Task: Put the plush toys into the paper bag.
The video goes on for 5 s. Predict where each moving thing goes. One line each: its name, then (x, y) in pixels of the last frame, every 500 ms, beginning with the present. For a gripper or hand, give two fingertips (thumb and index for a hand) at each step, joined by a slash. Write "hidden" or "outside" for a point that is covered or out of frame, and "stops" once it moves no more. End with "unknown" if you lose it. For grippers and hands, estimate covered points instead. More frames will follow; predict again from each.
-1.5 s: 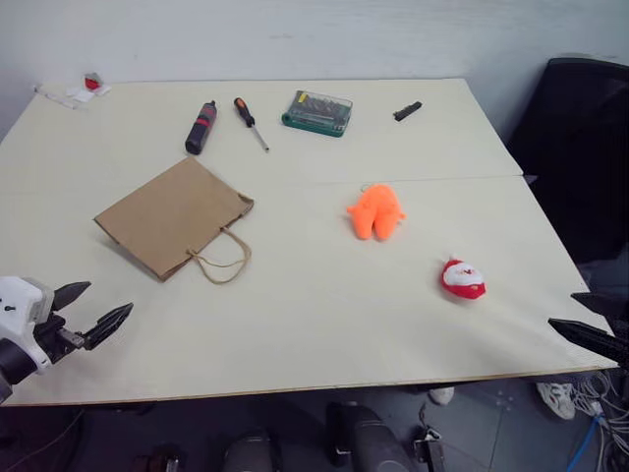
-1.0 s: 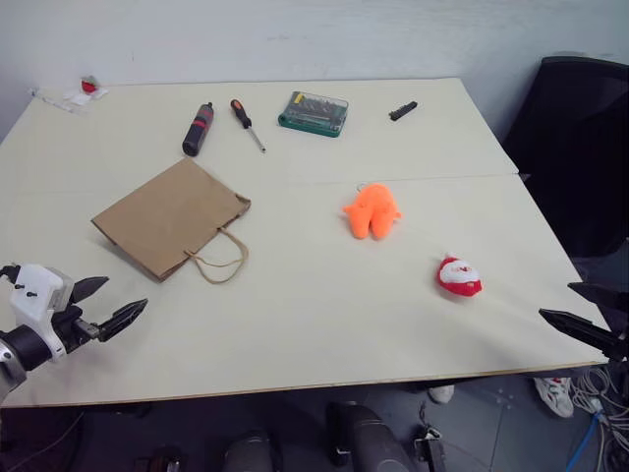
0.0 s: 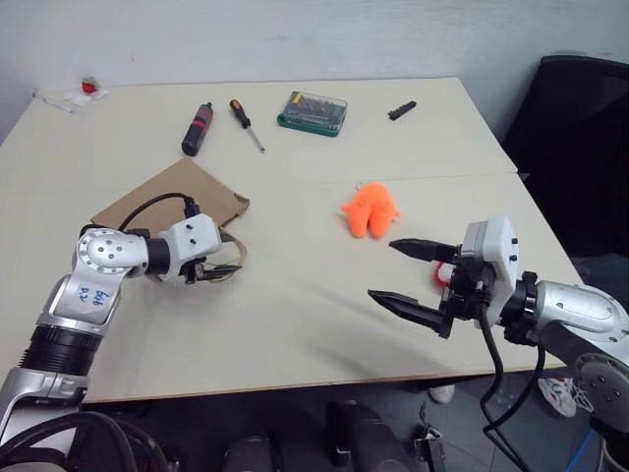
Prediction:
brown paper bag: (170, 217) (209, 239) (248, 261) (261, 269) (258, 268) (253, 265) (248, 265) stops
orange plush toy: (371, 209) (369, 208) (368, 207) (365, 206) (363, 206) (361, 206) (357, 206) (352, 206) (359, 222) (294, 258) (268, 257)
red and white Santa plush toy: (457, 275) (456, 274) (455, 272) (454, 270) (451, 269) (449, 269) (446, 269) stops
left gripper: (243, 266)/(232, 239) (285, 250)/(277, 232) (326, 235)/(323, 226) (322, 216)/(320, 212) (269, 179)/(267, 175) (266, 171)/(264, 167) (280, 195)/(278, 191) (288, 205)/(286, 201) (286, 198)/(284, 194) (306, 201)/(304, 197) (313, 205)/(312, 201)
right gripper: (368, 292)/(388, 244) (349, 281)/(362, 252) (330, 271)/(335, 260) (308, 276)/(310, 273) (302, 284)/(304, 281) (317, 270)/(322, 266) (357, 217)/(380, 212) (352, 203)/(378, 202) (364, 214)/(371, 211) (295, 247)/(301, 242) (263, 257)/(267, 247)
hand on the left: outside outside (627, 227)/(625, 248) (627, 225)/(625, 245) (627, 224)/(624, 244) (627, 225)/(623, 245) (627, 220)/(622, 239) (627, 218)/(616, 237) (626, 234)/(617, 259) (622, 239)/(617, 261) (626, 231)/(615, 253)

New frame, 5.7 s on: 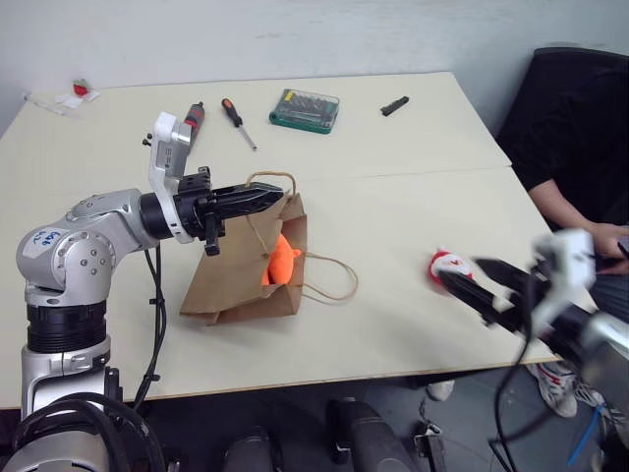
brown paper bag: (250, 264) (250, 261) (250, 260) (244, 260) (235, 260) (230, 263) (228, 265) (273, 241) (347, 209) (357, 217) (364, 218)
orange plush toy: (275, 260) (276, 258) (277, 256) (268, 254) (256, 250) (253, 254) (253, 256) (292, 233) (353, 205) (361, 217) (367, 218)
red and white Santa plush toy: (450, 269) (444, 263) (405, 251) (351, 240) hidden hidden hidden hidden hidden (343, 225) (350, 226)
left gripper: (284, 194)/(282, 190) (287, 188)/(285, 184) (294, 187)/(292, 183) (302, 192)/(300, 188) (302, 192)/(300, 188) (285, 195)/(283, 191) (278, 199)/(276, 195) (286, 179)/(284, 175) (304, 157)/(299, 150) (312, 202)/(301, 181) (326, 260)/(310, 224)
right gripper: (438, 272)/(474, 260) (455, 278)/(482, 273) (405, 256)/(416, 252) (312, 245)/(317, 240) (243, 252)/(244, 237) (283, 260)/(295, 245) (318, 258)/(335, 253) (349, 202)/(353, 199) (400, 149)/(408, 142) (398, 212)/(419, 194) (395, 255)/(416, 238)
hand on the left: (627, 234)/(621, 257) (627, 232)/(621, 250) (627, 230)/(620, 246) (626, 228)/(619, 246) (626, 223)/(619, 243) (625, 218)/(614, 239) (625, 217)/(611, 238) (625, 216)/(610, 238) outside outside outside
hand on the right: (617, 263)/(599, 272) (614, 255)/(600, 268) (607, 252)/(595, 267) (605, 251)/(590, 267) (604, 249)/(592, 267) (600, 244)/(585, 262) (597, 242)/(579, 256) (596, 243)/(578, 252) outside (615, 253)/(617, 269) outside

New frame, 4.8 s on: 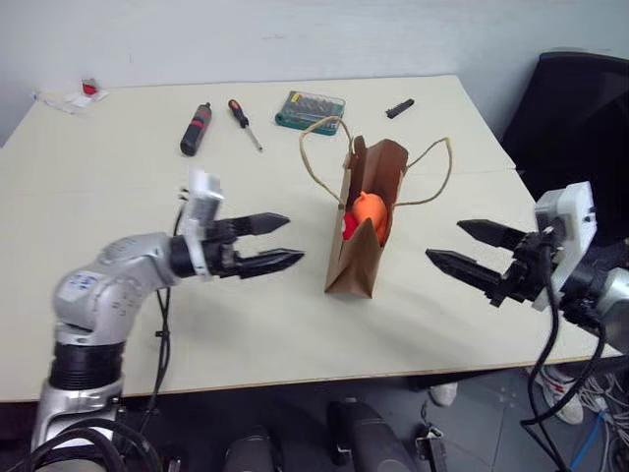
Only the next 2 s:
brown paper bag: (365, 218) (363, 216) (360, 211) (375, 235) (383, 264)
left gripper: (305, 254)/(290, 219) (341, 254)/(323, 222) (349, 232)/(331, 212) (342, 233)/(335, 227) (339, 250)/(335, 243)
right gripper: (426, 252)/(457, 223) (371, 258)/(383, 248) (347, 261)/(351, 257) (438, 313)/(453, 292) (501, 338)/(533, 296)

